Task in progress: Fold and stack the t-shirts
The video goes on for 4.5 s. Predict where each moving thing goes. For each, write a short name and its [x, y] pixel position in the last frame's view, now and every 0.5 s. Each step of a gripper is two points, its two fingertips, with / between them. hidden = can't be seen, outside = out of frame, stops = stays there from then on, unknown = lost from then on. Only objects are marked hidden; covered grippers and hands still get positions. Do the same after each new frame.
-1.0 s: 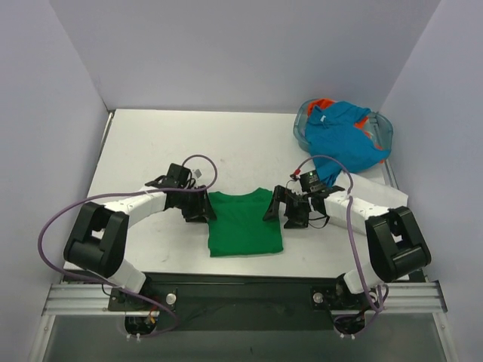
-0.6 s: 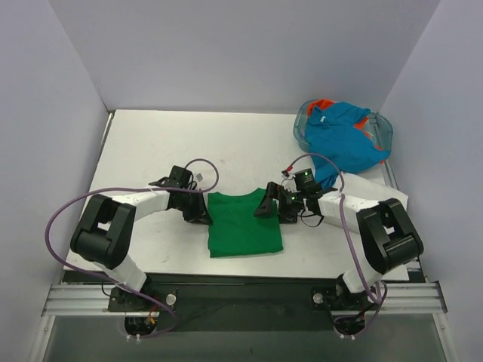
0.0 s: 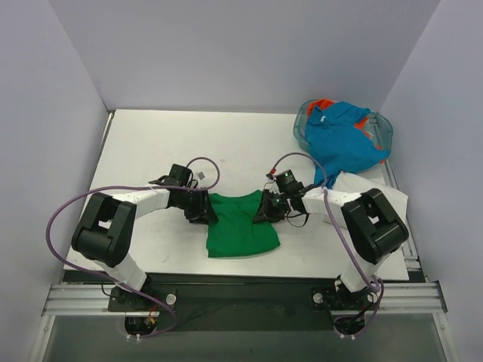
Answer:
folded green t-shirt: [241, 225] [285, 223] [322, 212] [339, 193] [352, 190] [359, 197] [369, 205] stops
robot's left gripper: [210, 222]/[217, 220] [204, 221]/[211, 218] [202, 226]/[209, 222] [201, 228]/[209, 224] [201, 229]/[208, 226] [198, 230]/[206, 227] [195, 227]/[203, 224] [190, 208]/[199, 206] [182, 200]/[192, 198] unknown
robot's right gripper: [255, 221]/[258, 222] [303, 215]/[307, 215] [335, 198]/[340, 198] [352, 177]/[357, 178] [364, 173]/[369, 174] [373, 191]/[378, 193] [380, 193]/[409, 208] [348, 191]/[379, 205] [318, 216]/[345, 228] unknown

